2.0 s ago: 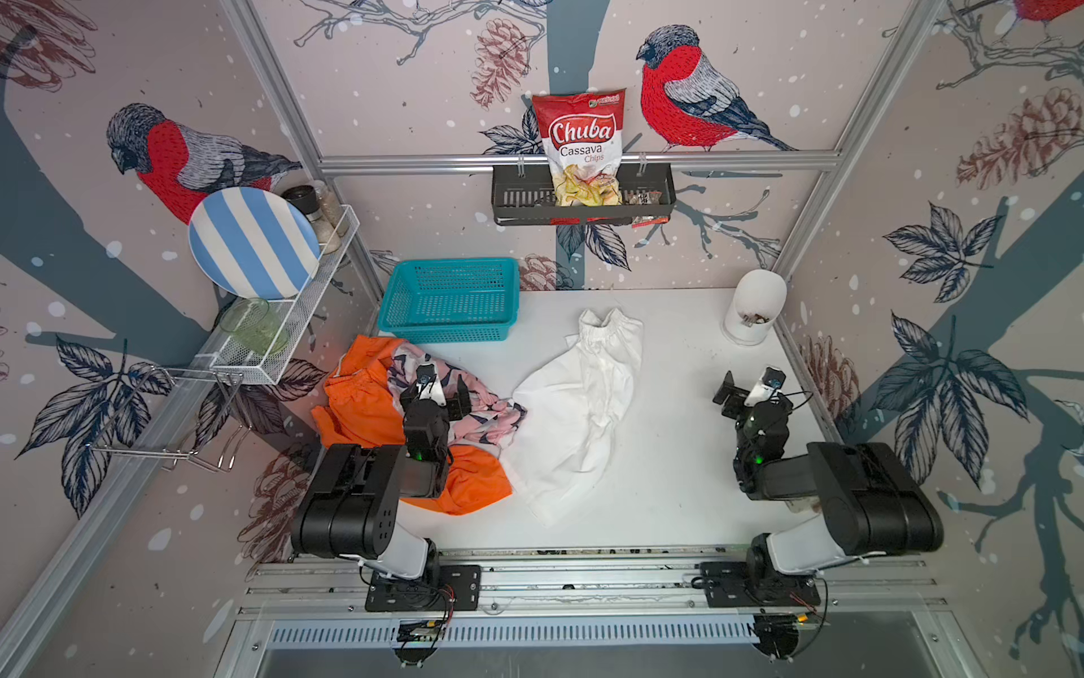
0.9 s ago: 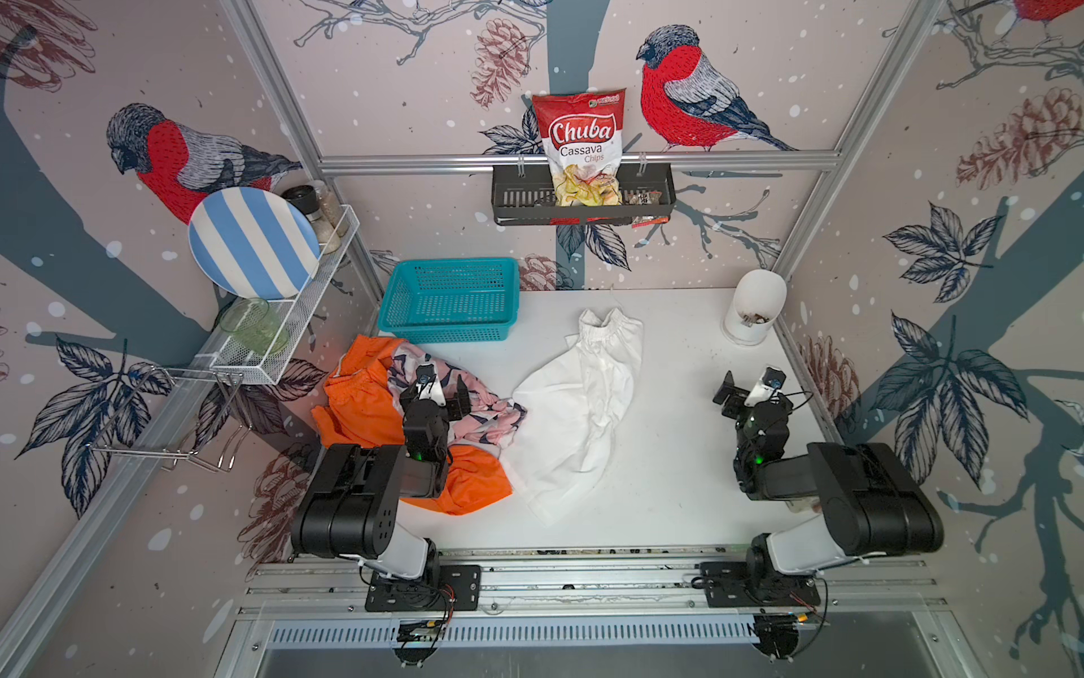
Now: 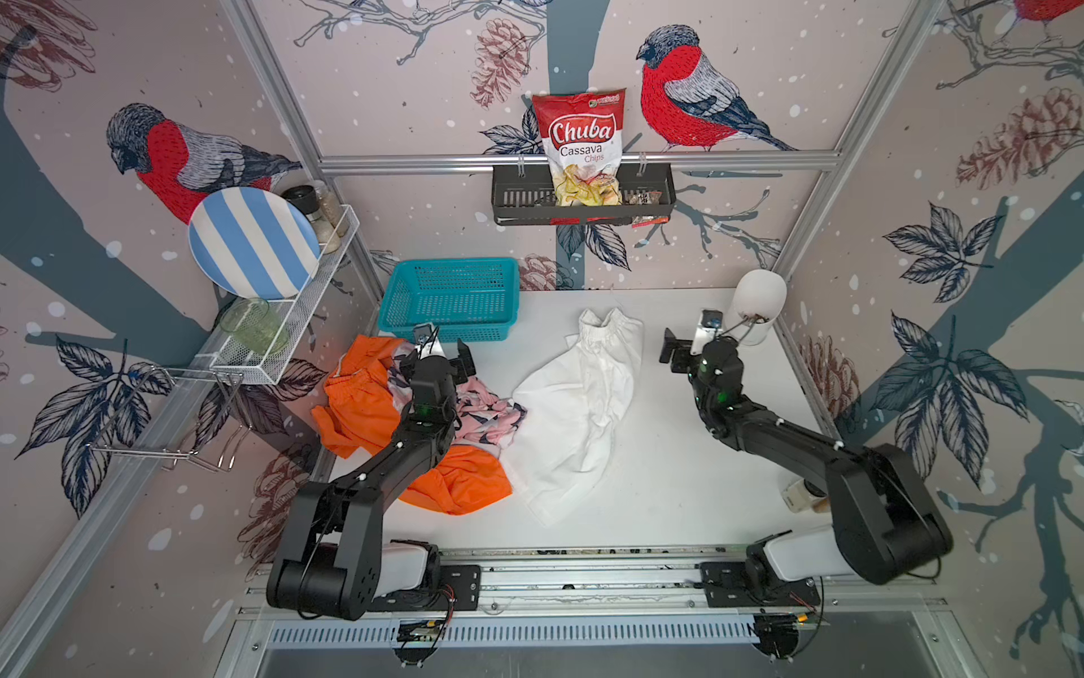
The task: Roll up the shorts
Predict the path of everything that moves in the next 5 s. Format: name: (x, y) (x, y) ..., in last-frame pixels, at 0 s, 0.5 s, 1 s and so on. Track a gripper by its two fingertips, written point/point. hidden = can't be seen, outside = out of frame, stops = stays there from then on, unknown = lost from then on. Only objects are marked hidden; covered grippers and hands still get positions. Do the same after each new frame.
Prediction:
white shorts: (574, 412) (574, 412) (583, 405) (642, 336) (613, 376) (603, 432) (610, 427) (610, 427) (625, 412) (625, 402) (622, 344)
robot's left gripper: (418, 350)/(458, 341) (489, 390)/(526, 384) (494, 433)/(531, 426) (475, 417)/(510, 406) (475, 398)/(512, 388) (490, 429)/(525, 419) (476, 452)/(510, 434) (476, 457)/(509, 439) (512, 453)/(544, 442) (563, 430)/(564, 430) (581, 286)/(581, 286)
robot's right gripper: (670, 331)/(713, 334) (584, 319)/(617, 316) (642, 314)/(644, 314) (682, 215)/(684, 215) (595, 343)/(597, 343) (572, 408)/(596, 399) (529, 487)/(550, 469) (550, 483)/(556, 478) (594, 437)/(595, 437) (634, 425)/(635, 425) (609, 451)/(609, 451)

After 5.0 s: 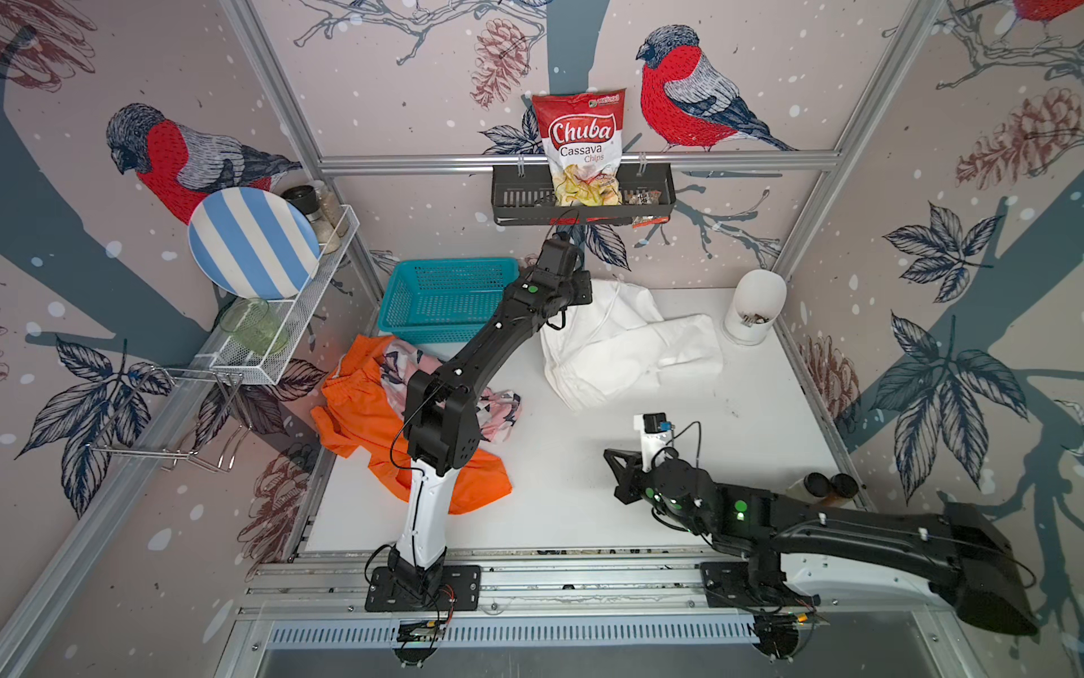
white shorts: (622, 344) (625, 341) (629, 338) (630, 337) (630, 337) (630, 337) (617, 348) (606, 359) (603, 365) stops
robot's left gripper: (581, 286)/(581, 286) (530, 328)/(556, 325) (541, 380)/(563, 374) (549, 379)/(565, 376) (540, 385)/(558, 383) (543, 381)/(560, 379) (543, 390)/(544, 390) (524, 410)/(524, 410) (514, 410)/(515, 410) (515, 413)/(515, 413) (512, 419)/(513, 419)
robot's right gripper: (609, 451)/(609, 451) (630, 390)/(644, 393) (655, 372)/(671, 378) (659, 378)/(675, 384) (665, 379)/(682, 385) (666, 380)/(685, 386) (678, 383)/(698, 390) (672, 390)/(696, 400) (685, 342)/(704, 353) (674, 339)/(688, 350) (663, 335)/(674, 344)

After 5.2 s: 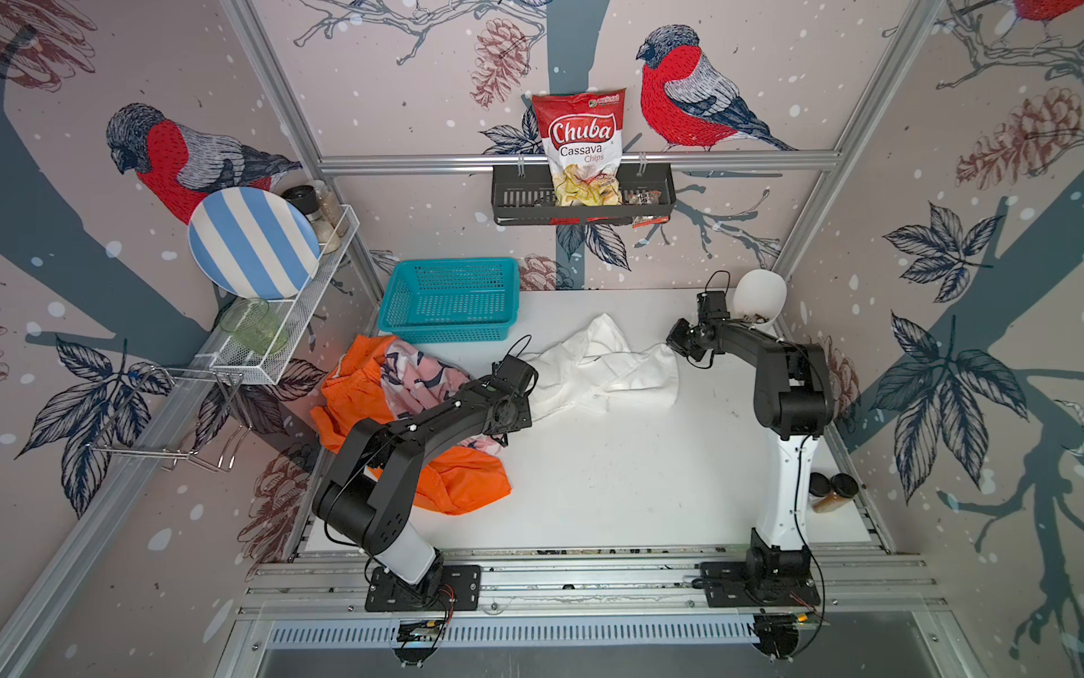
white shorts: (598, 371) (606, 350) (611, 272) (598, 331) (586, 390) (586, 390) (586, 390) (586, 386) (613, 351) (648, 324) (661, 331)
robot's left gripper: (512, 420)/(513, 420) (519, 371)/(520, 371) (511, 214)/(512, 214) (502, 422)/(503, 422) (502, 450)/(503, 450) (499, 448)/(500, 447) (499, 448)/(500, 447) (499, 446)/(500, 446) (500, 359)/(501, 358) (484, 256)/(485, 256) (541, 241)/(542, 241)
robot's right gripper: (666, 342)/(668, 344) (687, 309)/(687, 310) (798, 200)/(799, 200) (738, 374)/(739, 374) (712, 429)/(731, 449) (718, 464)/(736, 482) (714, 466)/(731, 483) (717, 466)/(718, 466) (766, 352)/(766, 353) (997, 226)/(998, 226) (871, 224)/(871, 225)

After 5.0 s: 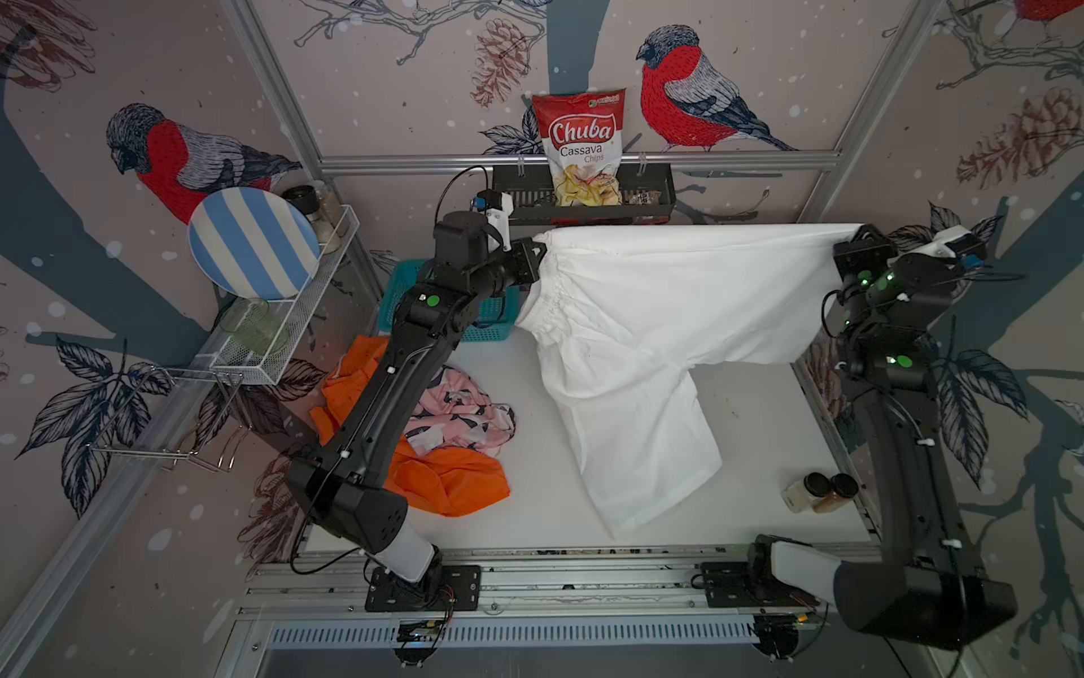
white shorts: (657, 337) (710, 247) (647, 378) (662, 397) (636, 379) (626, 376) (618, 376) (610, 376) (607, 381) (609, 377) (612, 368)
robot's left gripper: (538, 249)/(539, 248) (563, 229)/(564, 229) (550, 422)/(550, 422) (541, 443)/(542, 443) (528, 383)/(528, 383) (499, 362)/(523, 359) (520, 364)/(539, 364) (551, 420)/(570, 421) (592, 430)/(614, 432) (537, 421)/(558, 418) (504, 430)/(524, 423)
robot's right gripper: (868, 228)/(868, 229) (932, 221)/(932, 222) (837, 388)/(837, 388) (791, 377)/(791, 377) (727, 292)/(731, 296) (686, 305)/(706, 317) (624, 394)/(641, 399) (626, 359)/(641, 364) (612, 339)/(628, 341) (588, 418)/(606, 416) (613, 448)/(631, 450)

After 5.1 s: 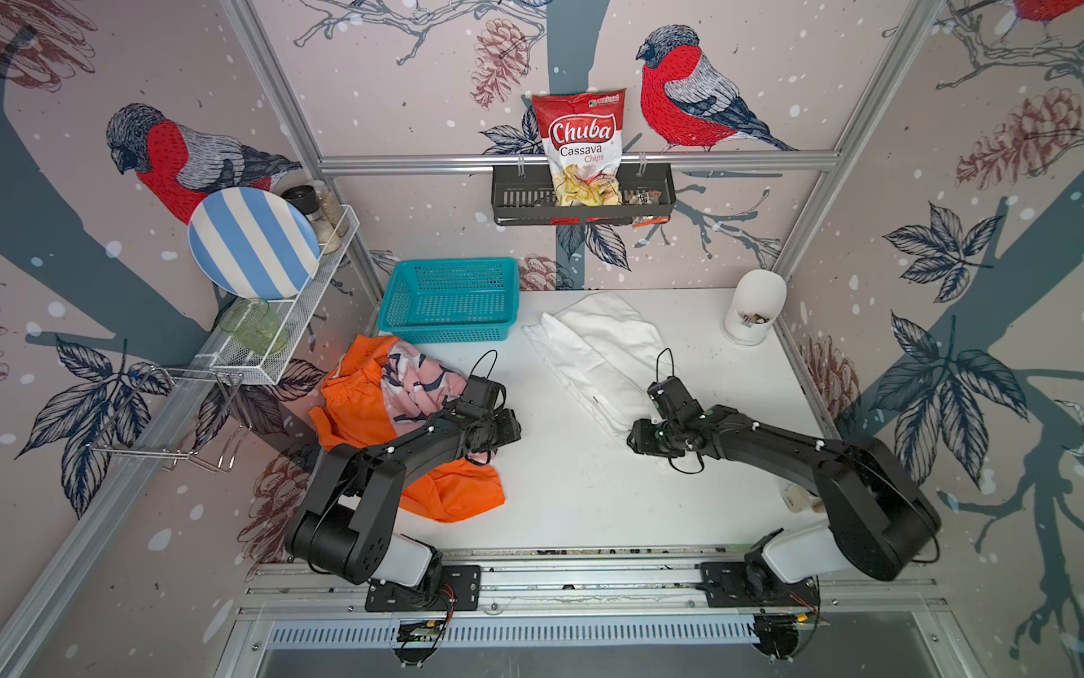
white shorts: (613, 366) (619, 370) (617, 370) (615, 370) (615, 370) (615, 370) (625, 368) (638, 366) (650, 364) (634, 380) (621, 393)
robot's left gripper: (500, 434)/(520, 427) (560, 421)/(581, 419) (601, 434)/(614, 434) (604, 432)/(616, 432) (605, 431)/(614, 431) (613, 432)/(613, 432) (611, 428)/(615, 428) (597, 366)/(605, 366) (589, 377)/(596, 376) (586, 442)/(595, 442) (533, 435)/(548, 432)
robot's right gripper: (626, 443)/(644, 445) (657, 391)/(676, 395) (643, 414)/(658, 417) (637, 427)/(657, 427) (647, 446)/(666, 442) (667, 403)/(668, 403) (634, 425)/(654, 425) (645, 442)/(656, 447) (696, 428)/(703, 436) (701, 411)/(707, 417) (705, 401)/(714, 408)

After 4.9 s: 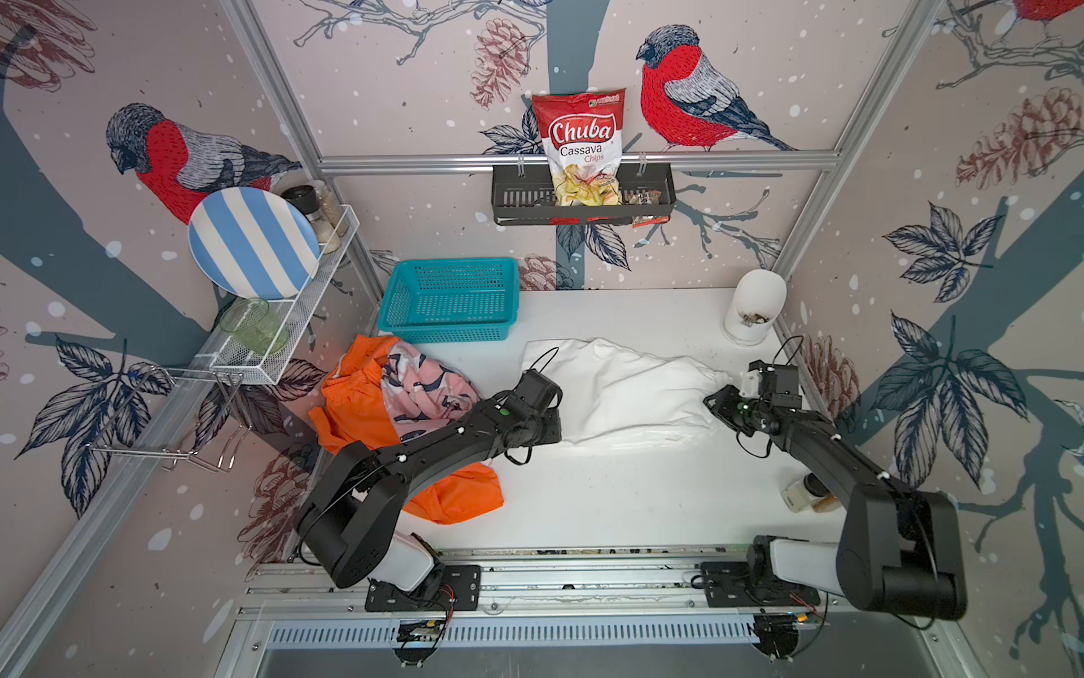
white shorts: (622, 393) (620, 393) (618, 393) (618, 393) (618, 393) (618, 393) (618, 393) (618, 393) (617, 393) (608, 403) (598, 419)
robot's left gripper: (546, 429)/(561, 427) (516, 442)/(531, 438) (519, 443)/(528, 440) (532, 409)/(532, 409) (531, 411)/(531, 411) (525, 359)/(525, 359) (509, 438)/(509, 438) (518, 396)/(527, 395) (538, 430)/(543, 429) (583, 459)/(588, 460) (588, 428)/(594, 429)
robot's right gripper: (704, 400)/(712, 407) (706, 409)/(715, 416) (707, 406)/(716, 413) (718, 415)/(733, 428) (726, 410)/(738, 425) (742, 375)/(743, 376) (731, 424)/(732, 425) (715, 373)/(728, 384) (631, 427)/(642, 432) (630, 380)/(639, 383) (633, 383)/(644, 385)

